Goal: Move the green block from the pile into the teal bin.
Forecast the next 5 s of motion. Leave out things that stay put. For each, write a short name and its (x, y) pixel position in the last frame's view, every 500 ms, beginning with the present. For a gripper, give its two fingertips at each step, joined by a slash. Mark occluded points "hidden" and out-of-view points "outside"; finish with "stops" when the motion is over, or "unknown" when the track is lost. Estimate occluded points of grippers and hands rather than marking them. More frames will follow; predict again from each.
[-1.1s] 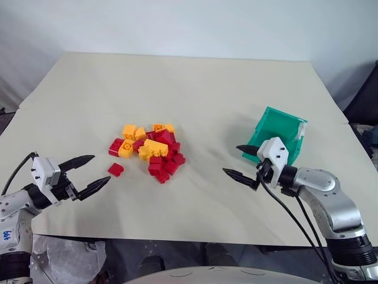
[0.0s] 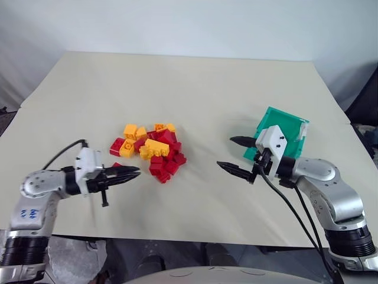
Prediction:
red block: (166, 138) (175, 132) (190, 127) (195, 132) stops
pile of red and yellow blocks: (151, 150) (152, 148) (155, 146) stops
left gripper: (139, 169)/(141, 173) (160, 148)/(161, 150) (158, 142)/(157, 145) (160, 145)/(161, 157) (157, 136)/(160, 160) (160, 135)/(163, 158) (163, 134)/(167, 156) (166, 129)/(170, 142) (168, 128)/(171, 136) (167, 132)/(171, 145) (166, 136)/(170, 154)
right gripper: (229, 138)/(216, 162) (226, 140)/(211, 163) (231, 140)/(214, 161) (230, 135)/(214, 157) (230, 134)/(214, 155) (232, 136)/(214, 156) (233, 138)/(215, 157) (236, 136)/(218, 156) (238, 136)/(220, 155) (242, 137)/(224, 155) (246, 138)/(227, 156)

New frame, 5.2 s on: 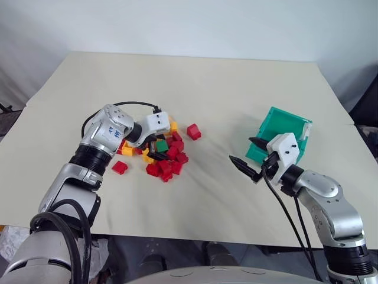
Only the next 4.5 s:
green block: (161, 146) (157, 147) (185, 148) (210, 153) (219, 160) (215, 160) (215, 159) (215, 158) (259, 133) (288, 122)
left gripper: (165, 137)/(170, 157) (160, 139)/(166, 155) (188, 139)/(193, 156) (212, 142)/(215, 163) (214, 143)/(214, 167) (168, 138)/(171, 162) (153, 141)/(159, 166) (139, 144)/(147, 170) (140, 140)/(147, 166) (142, 136)/(150, 162)
right gripper: (248, 138)/(229, 156) (248, 138)/(229, 156) (256, 136)/(236, 155) (269, 139)/(248, 158) (286, 151)/(265, 172) (285, 151)/(265, 172) (255, 152)/(239, 167) (225, 153)/(214, 162) (260, 131)/(252, 134) (286, 121)/(280, 122)

